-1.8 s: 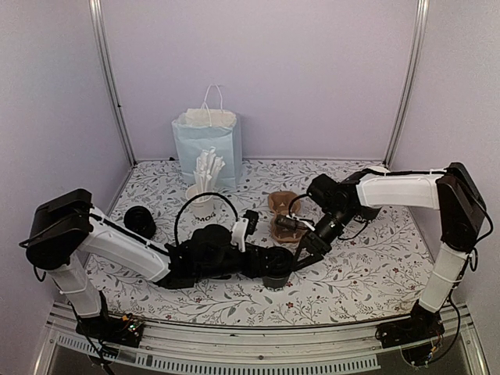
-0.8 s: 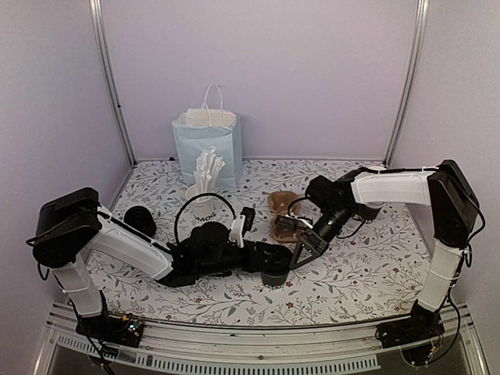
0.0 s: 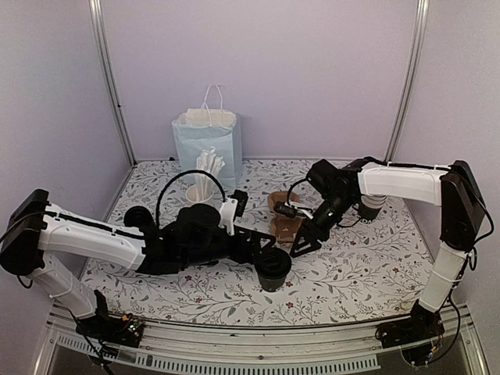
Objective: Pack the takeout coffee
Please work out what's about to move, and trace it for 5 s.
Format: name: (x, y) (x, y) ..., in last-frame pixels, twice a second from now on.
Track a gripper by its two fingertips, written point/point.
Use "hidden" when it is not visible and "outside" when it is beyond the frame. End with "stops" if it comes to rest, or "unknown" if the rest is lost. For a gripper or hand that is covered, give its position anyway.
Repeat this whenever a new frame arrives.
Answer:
black lidded coffee cup: (273, 269) (273, 269) (273, 269) (273, 270) (273, 270) (273, 270) (277, 269) (279, 270) (279, 270) (281, 270) (285, 270)
robot's left gripper: (252, 233)/(275, 240) (241, 261)/(259, 263) (253, 260)/(269, 261) (254, 253)/(270, 255) (234, 256)/(252, 253) (244, 274)/(259, 270) (247, 264)/(261, 260) (248, 261)/(263, 258) (250, 263)/(263, 258) (254, 272)/(265, 267) (264, 270)/(269, 267)
robot's right gripper: (292, 255)/(296, 247) (294, 251)/(296, 240) (288, 263)/(288, 252) (293, 273)/(292, 262) (299, 268)/(298, 256) (286, 254)/(286, 242) (293, 266)/(291, 254) (298, 269)/(296, 257) (299, 267)/(299, 256) (295, 263)/(296, 253) (295, 261)/(296, 257)

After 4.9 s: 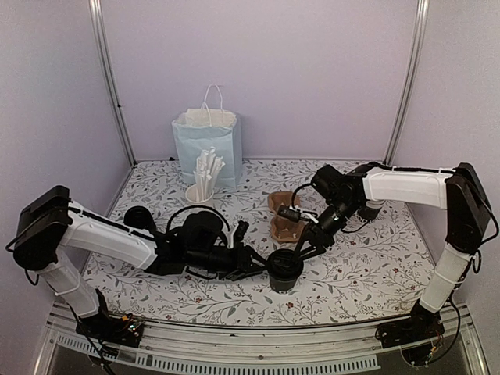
black lidded coffee cup: (284, 270) (288, 270) (291, 270) (290, 271) (288, 272) (287, 273) (286, 273) (289, 270) (316, 252) (346, 240) (358, 235)
robot's left gripper: (262, 271)/(269, 267) (268, 271)/(272, 270) (271, 264)/(275, 263) (263, 249)/(274, 250) (246, 247)/(261, 249) (230, 243)/(250, 246) (222, 247)/(242, 249) (219, 247)/(238, 248) (214, 237)/(233, 238) (194, 218)/(213, 218) (171, 208)/(191, 205)
robot's right gripper: (295, 261)/(296, 256) (296, 260)/(297, 258) (298, 259)/(299, 256) (300, 267)/(301, 258) (305, 261)/(305, 247) (295, 273)/(289, 242) (289, 282)/(284, 252) (288, 279)/(284, 252) (316, 251)/(319, 228) (348, 240)/(357, 223) (354, 232)/(367, 217)

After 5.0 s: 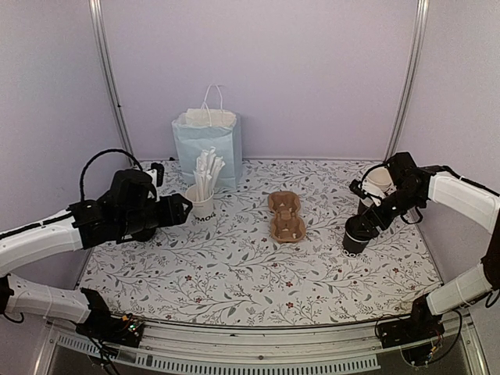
light blue paper bag: (209, 150) (209, 150) (209, 150) (208, 150) (205, 150) (189, 105) (192, 98) (197, 184) (211, 240) (237, 247) (260, 252)
robot's left gripper: (171, 208)/(191, 205) (161, 186)/(182, 182) (161, 144)/(181, 141) (166, 109)/(182, 104) (173, 123)/(176, 122) (156, 88)/(156, 88) (124, 47)/(124, 47) (136, 137)/(136, 137) (152, 215)/(152, 215) (163, 222)/(168, 211) (182, 181)/(196, 174)
robot's right gripper: (354, 232)/(367, 217) (354, 223)/(368, 206) (352, 221)/(360, 204) (350, 234)/(356, 216) (349, 233)/(355, 214) (349, 236)/(355, 216) (348, 237)/(354, 218) (348, 237)/(353, 218) (349, 236)/(355, 217) (348, 235)/(354, 216) (345, 225)/(349, 207)

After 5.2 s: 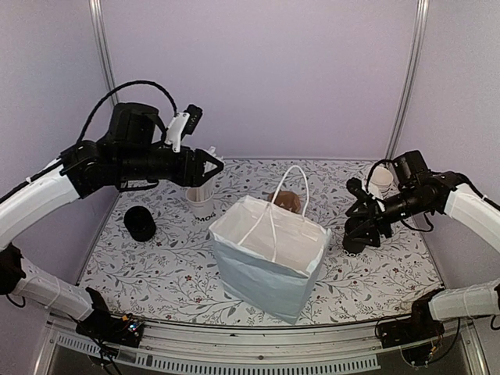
light blue paper bag: (270, 256) (263, 252) (230, 244) (224, 242) stops
robot's left gripper: (206, 163)/(223, 168) (236, 175)/(248, 188) (202, 181)/(215, 194) (160, 175)/(175, 185) (155, 179)/(171, 185) (160, 183)/(176, 189) (161, 185)/(178, 191) (162, 186)/(178, 192) (165, 190)/(181, 197) stops
robot's right gripper: (346, 240)/(347, 215) (317, 250)/(312, 224) (281, 231)/(276, 211) (294, 233)/(294, 217) (293, 224)/(294, 223) (293, 230)/(294, 228) (308, 220)/(309, 218) (296, 215)/(303, 203) (288, 214)/(295, 206) (290, 219)/(297, 210) (290, 218)/(296, 211)

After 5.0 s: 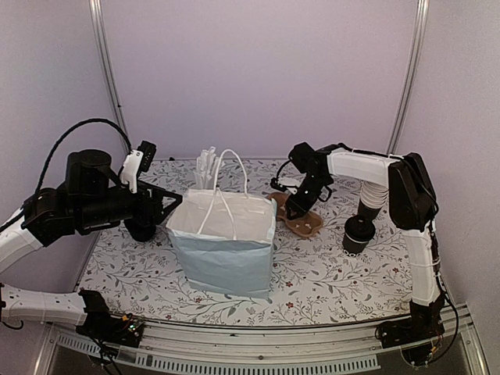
brown cardboard cup carrier: (295, 215) (297, 200) (305, 147) (284, 139) (242, 159) (231, 159) (230, 157) (234, 159) (234, 156) (232, 152) (226, 162)
robot's left gripper: (166, 193)/(182, 199) (168, 187)/(184, 195) (179, 184)/(196, 195) (201, 184)/(214, 195) (185, 176)/(200, 188) (186, 193)/(194, 203) (206, 188)/(214, 199) (222, 185)/(226, 192) (206, 186)/(214, 198) (223, 204)/(230, 209) (201, 198)/(201, 198)
robot's right gripper: (290, 217)/(296, 211) (295, 208)/(300, 203) (308, 150)/(312, 143) (297, 145)/(295, 134) (246, 173)/(243, 162) (234, 170)/(233, 161) (233, 168)/(233, 159) (236, 172)/(237, 164) (237, 165)/(237, 156) stops

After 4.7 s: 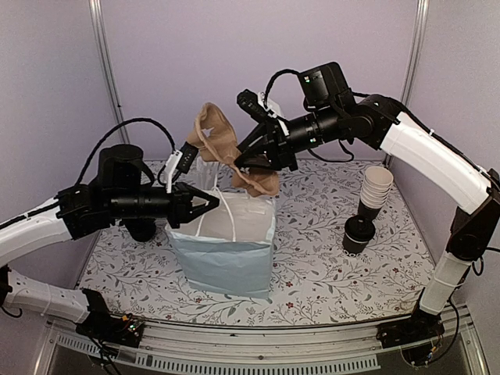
light blue paper bag: (223, 243) (217, 251) (219, 257) (221, 255) (220, 255) (220, 255) (219, 255) (229, 256) (240, 254) (236, 253) (234, 254)
brown cardboard cup carrier: (232, 151) (220, 172) (219, 193) (222, 213) (225, 229) (222, 233) (217, 232) (228, 236) (243, 245) (239, 260) (233, 278)
robot's left gripper: (218, 203)/(218, 203) (203, 199)/(203, 199) (213, 212)/(213, 212) (204, 212)/(205, 217) (136, 166)/(140, 177) (131, 205)/(149, 204) (154, 241)/(170, 242) (172, 242)/(186, 244) (177, 240)/(190, 242) (171, 240)/(184, 242) (162, 248)/(175, 251)
robot's right gripper: (236, 163)/(236, 154) (225, 181)/(224, 172) (220, 199)/(220, 190) (226, 228)/(225, 219) (230, 245)/(229, 235) (228, 240)/(229, 230) (217, 240)/(218, 231) (225, 249)/(225, 239) (249, 258)/(248, 247) (240, 258)/(240, 246) (238, 284)/(238, 270)

